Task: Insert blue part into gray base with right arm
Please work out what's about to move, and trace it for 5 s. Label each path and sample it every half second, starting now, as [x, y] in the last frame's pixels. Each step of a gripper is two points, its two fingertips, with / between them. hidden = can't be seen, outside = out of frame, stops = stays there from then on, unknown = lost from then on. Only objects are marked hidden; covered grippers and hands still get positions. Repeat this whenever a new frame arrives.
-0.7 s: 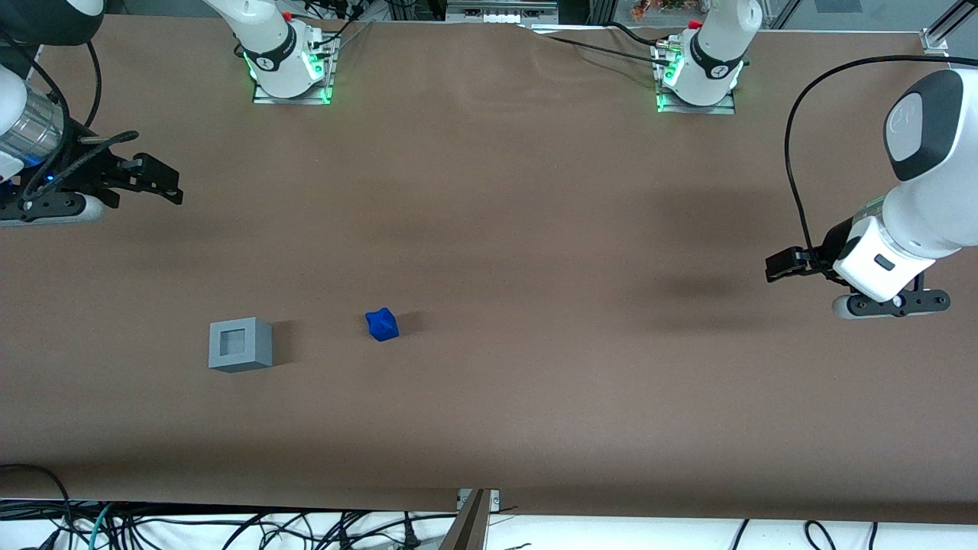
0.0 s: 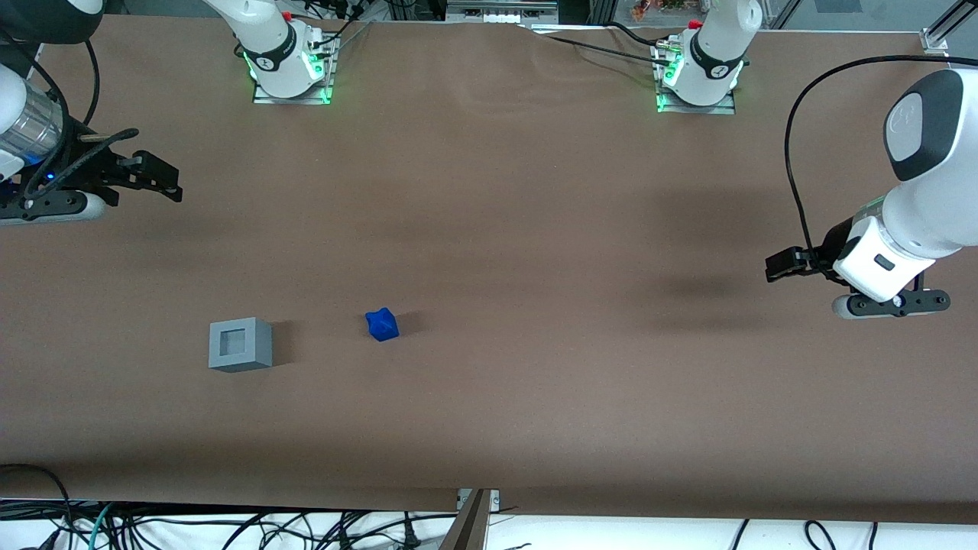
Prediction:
blue part: [382, 324] [382, 324] [382, 324] [382, 324] [382, 324] [382, 324] [382, 324] [383, 324] [338, 328] [222, 332] [206, 331]
gripper: [119, 202]/[177, 197] [117, 202]/[175, 197] [118, 202]/[176, 197] [125, 204]/[183, 198] [227, 247]/[280, 238] [329, 302]/[374, 293] [356, 319]/[398, 310] [367, 328]/[399, 321] [334, 333]/[357, 328] [197, 339]/[223, 333] [190, 334]/[215, 329]

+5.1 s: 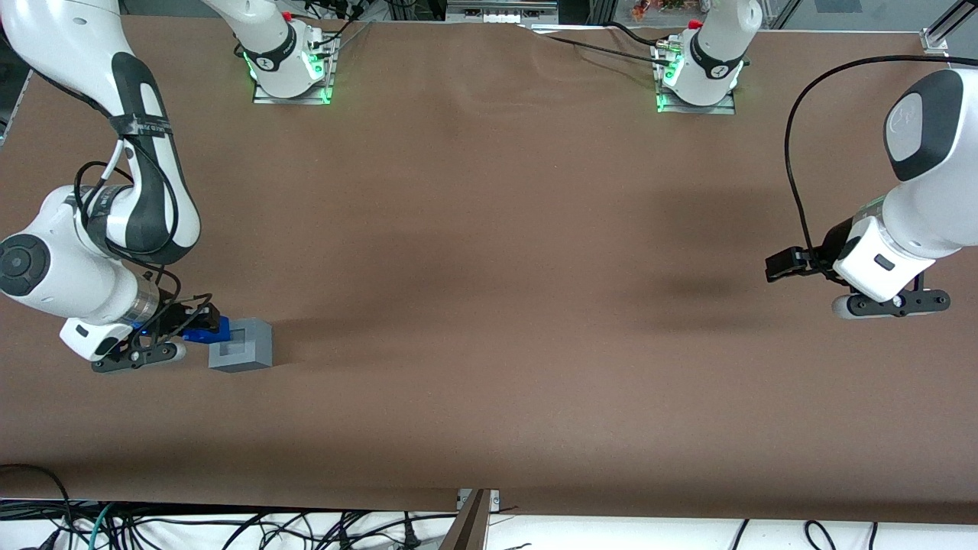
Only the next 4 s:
gripper: [191, 334]/[216, 329] [200, 339]/[224, 334] [204, 343]/[228, 338] [208, 344]/[232, 340] [209, 346]/[234, 343] [209, 345]/[233, 344] [195, 351]/[235, 349] [157, 328]/[207, 324] [116, 248]/[170, 242]

